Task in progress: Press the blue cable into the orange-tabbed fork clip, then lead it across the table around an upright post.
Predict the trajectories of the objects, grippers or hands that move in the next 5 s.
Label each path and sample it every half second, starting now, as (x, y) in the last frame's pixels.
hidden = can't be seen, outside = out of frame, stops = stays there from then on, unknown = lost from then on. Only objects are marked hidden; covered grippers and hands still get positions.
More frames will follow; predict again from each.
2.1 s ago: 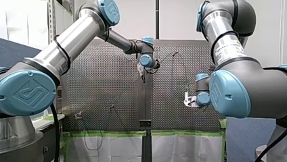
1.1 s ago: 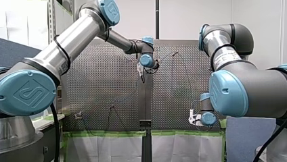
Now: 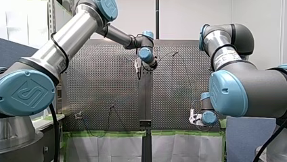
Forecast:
robot's left gripper: (155, 65) (160, 62) (163, 58) (165, 52) (168, 47) (168, 47) (166, 48) (167, 48) (167, 49) (163, 44) (157, 35)

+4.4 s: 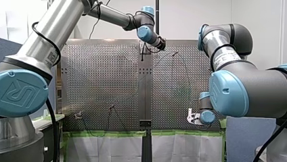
robot's left gripper: (164, 46) (158, 37) (152, 28) (149, 35) (147, 43) (144, 51) (141, 59) (137, 71) (129, 83) (123, 94) (125, 90)

